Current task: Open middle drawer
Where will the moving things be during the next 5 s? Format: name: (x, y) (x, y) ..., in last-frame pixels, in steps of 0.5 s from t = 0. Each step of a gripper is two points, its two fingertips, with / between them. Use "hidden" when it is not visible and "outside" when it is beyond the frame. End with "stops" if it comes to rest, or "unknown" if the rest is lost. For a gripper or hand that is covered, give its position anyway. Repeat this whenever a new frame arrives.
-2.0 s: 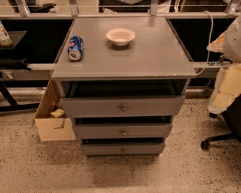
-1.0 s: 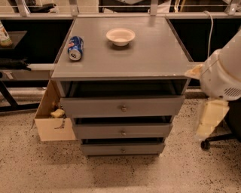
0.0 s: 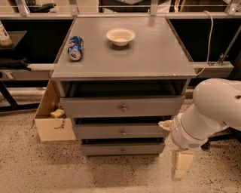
robot gripper: (159, 124)/(176, 179) (154, 129)/(169, 180) (147, 131)/(161, 174) (144, 131)/(156, 168) (147, 131)/(158, 167) (149, 130)/(158, 164) (147, 125)/(156, 158) (145, 121)/(154, 153) (143, 120)/(152, 151) (143, 121)/(149, 148) (143, 126)/(147, 147)

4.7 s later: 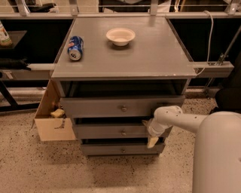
grey drawer with round knob: (123, 127) (123, 130) (123, 134) (123, 136) (123, 136) (123, 135) (123, 135) (123, 135) (123, 135) (123, 137) (123, 140)
robot gripper: (142, 121)/(148, 147) (143, 128)/(147, 147) (143, 134)/(146, 146) (143, 138)/(145, 145) (143, 138)/(145, 145) (142, 134)/(145, 146) (141, 128)/(149, 152) (140, 127)/(152, 160) (138, 136)/(153, 168) (138, 141)/(147, 165) (137, 146)/(142, 158)

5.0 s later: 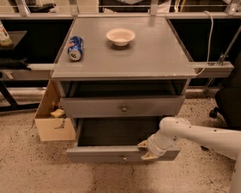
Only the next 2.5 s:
robot gripper: (137, 146)/(142, 158) (138, 150)/(142, 159) (139, 152)/(142, 159) (139, 152)/(142, 159) (139, 147)/(148, 166) (138, 143)/(155, 173)

